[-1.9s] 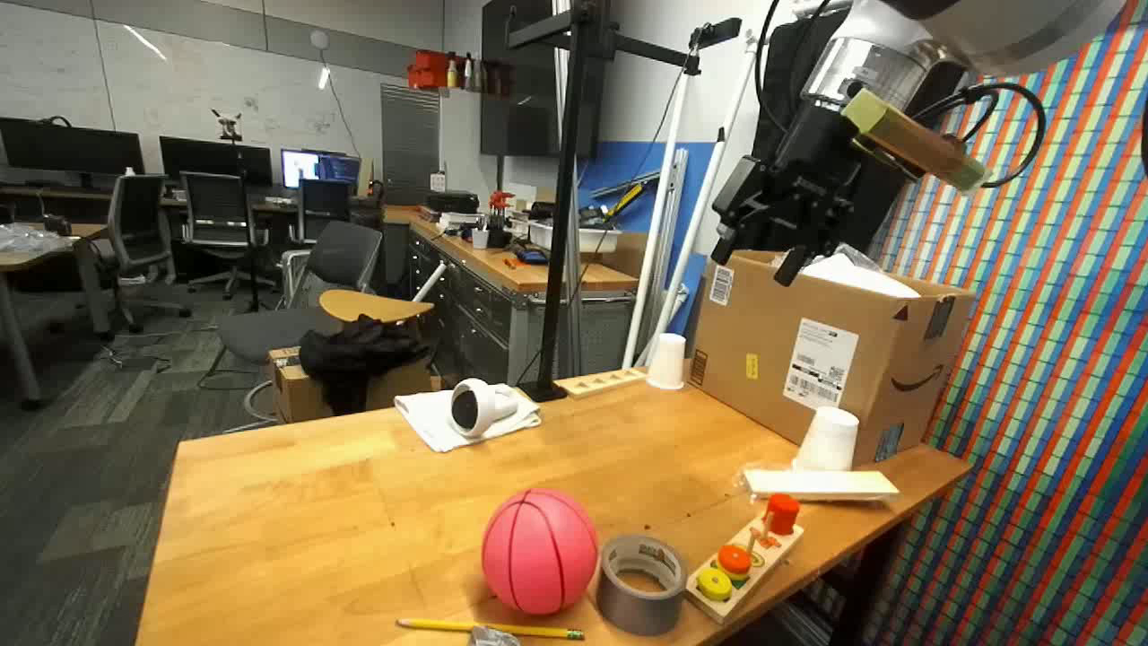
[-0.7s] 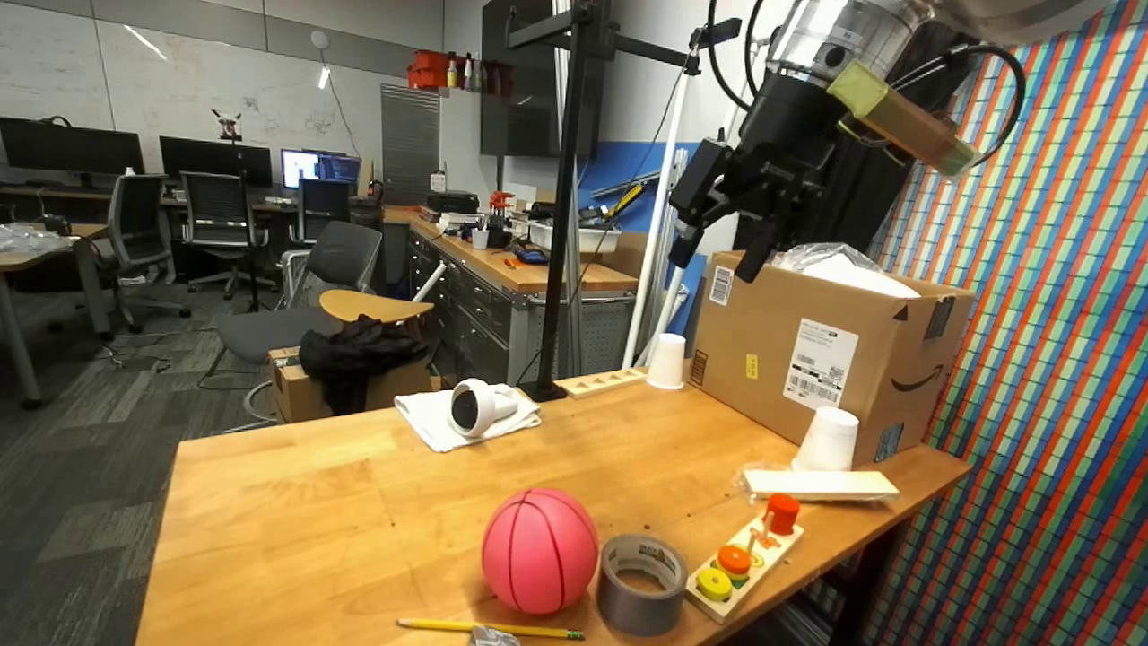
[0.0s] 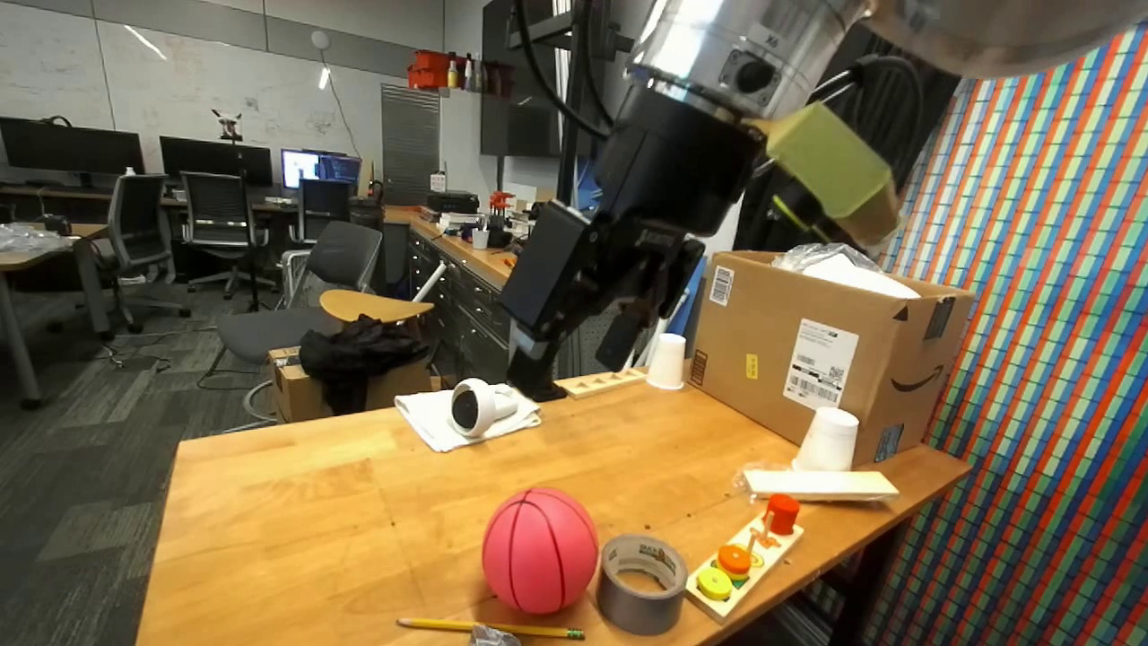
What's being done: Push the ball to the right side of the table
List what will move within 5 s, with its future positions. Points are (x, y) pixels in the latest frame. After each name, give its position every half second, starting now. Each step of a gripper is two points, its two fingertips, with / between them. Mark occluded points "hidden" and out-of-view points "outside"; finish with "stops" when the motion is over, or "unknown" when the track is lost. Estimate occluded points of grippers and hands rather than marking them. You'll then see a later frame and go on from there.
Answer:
small pink basketball: (540, 551) (540, 551) (540, 551) (541, 550) (558, 525) (579, 484) (549, 459) (485, 443) (462, 446) (449, 453) (485, 449)
gripper: (606, 361)/(526, 382) (542, 488)/(459, 535) (491, 607)/outside (457, 624)/outside (547, 500)/(509, 534) (631, 330)/(617, 368) (603, 287)/(562, 322) (525, 321)/(461, 358) (460, 353)/(388, 392) (388, 374)/(305, 413) (366, 414)/(282, 451)

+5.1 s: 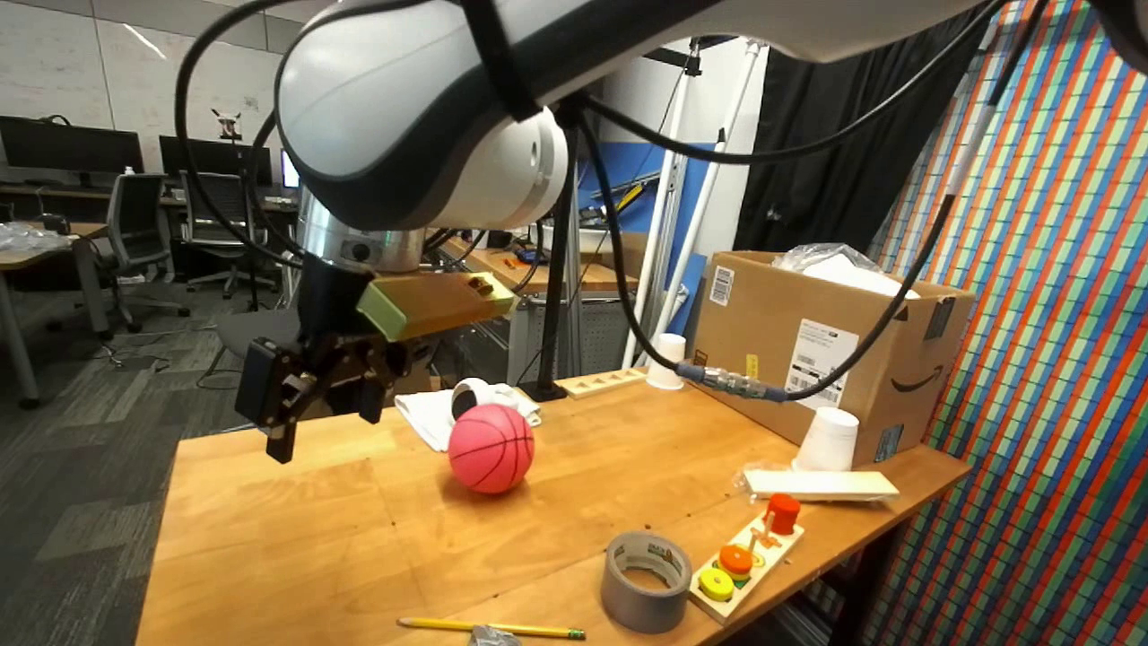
small pink basketball: (490, 449) (512, 433) (524, 428) (537, 424) (542, 421) (504, 429) (467, 436) (443, 440) (448, 438) (460, 438) (477, 439)
gripper: (367, 418)/(285, 455) (401, 430)/(333, 459) (443, 423)/(386, 445) (517, 412)/(468, 430) (613, 283)/(580, 314) (587, 244)/(553, 284) (501, 289)/(463, 335) (459, 329)/(446, 390) (387, 333)/(382, 394) (338, 344)/(332, 400) (352, 379)/(347, 429)

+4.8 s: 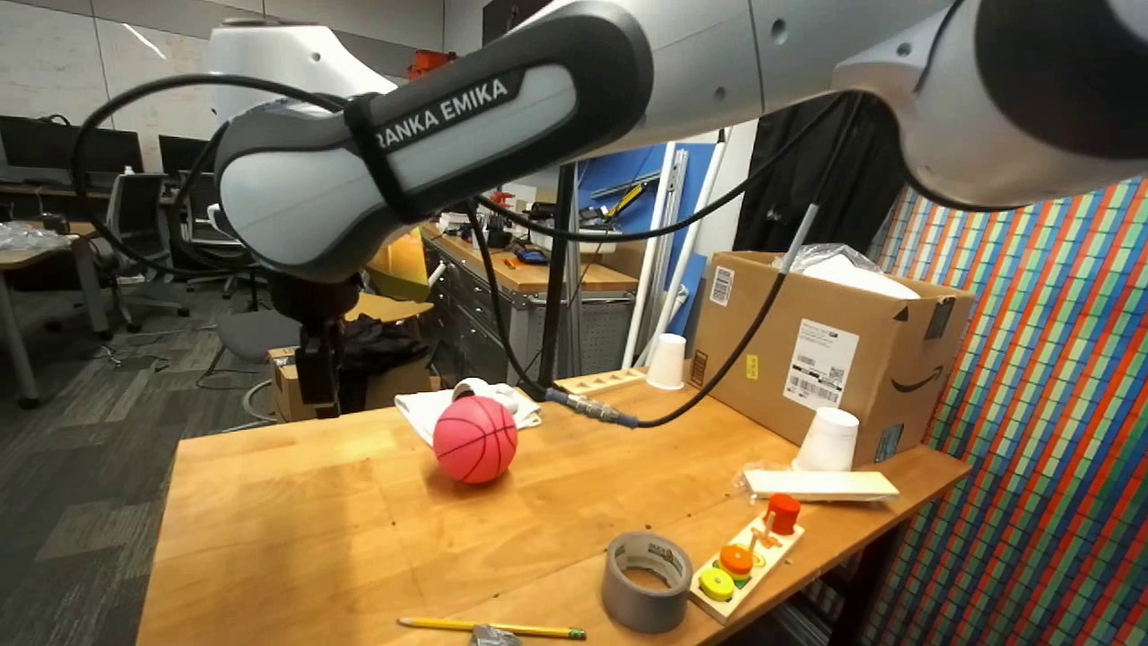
small pink basketball: (474, 440) (483, 438) (499, 435) (552, 423) (588, 411) (608, 395) (638, 376) (674, 379) (707, 398) (716, 423) (700, 432)
gripper: (336, 361)/(331, 413) (384, 397)/(381, 443) (473, 402)/(470, 440) (599, 351)/(604, 385) (653, 286)/(663, 326) (586, 313)/(593, 362) (525, 337)/(533, 391) (519, 354)/(526, 401) (541, 370)/(541, 404) (607, 390)/(607, 417) (650, 394)/(651, 414)

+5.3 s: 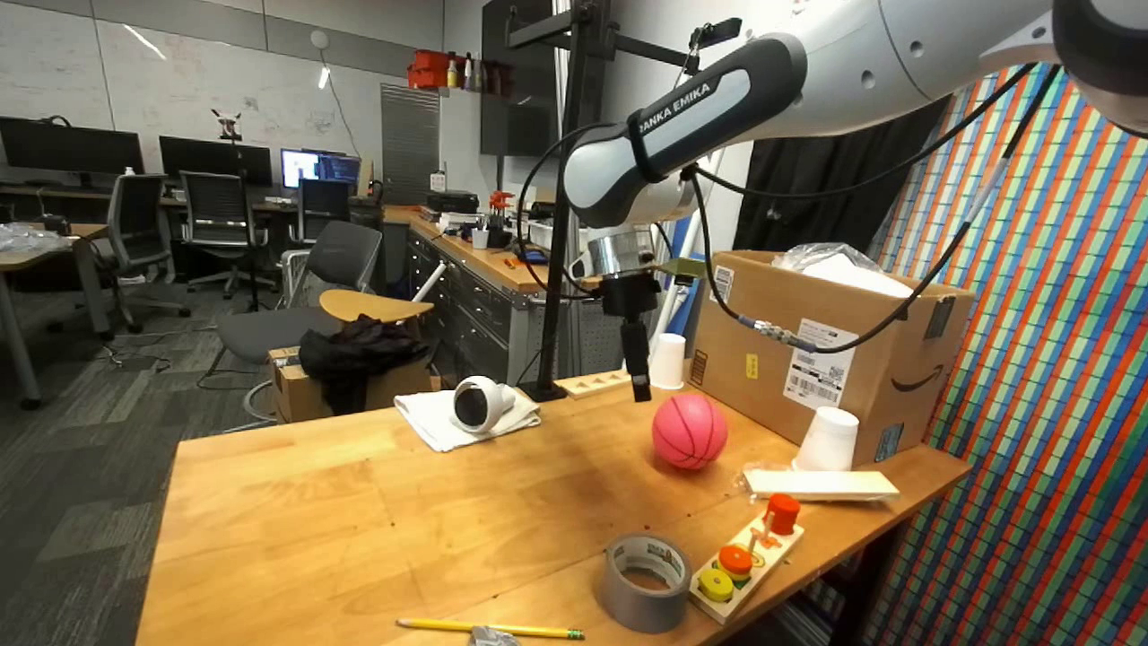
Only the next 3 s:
small pink basketball: (689, 431) (665, 413) (652, 398) (667, 400) (701, 410) (746, 415) (722, 406)
gripper: (646, 385)/(647, 401) (628, 369)/(638, 382) (597, 356)/(616, 372) (593, 419)/(613, 435) (633, 429)/(653, 447) (738, 384)/(759, 402) (769, 310)/(789, 332)

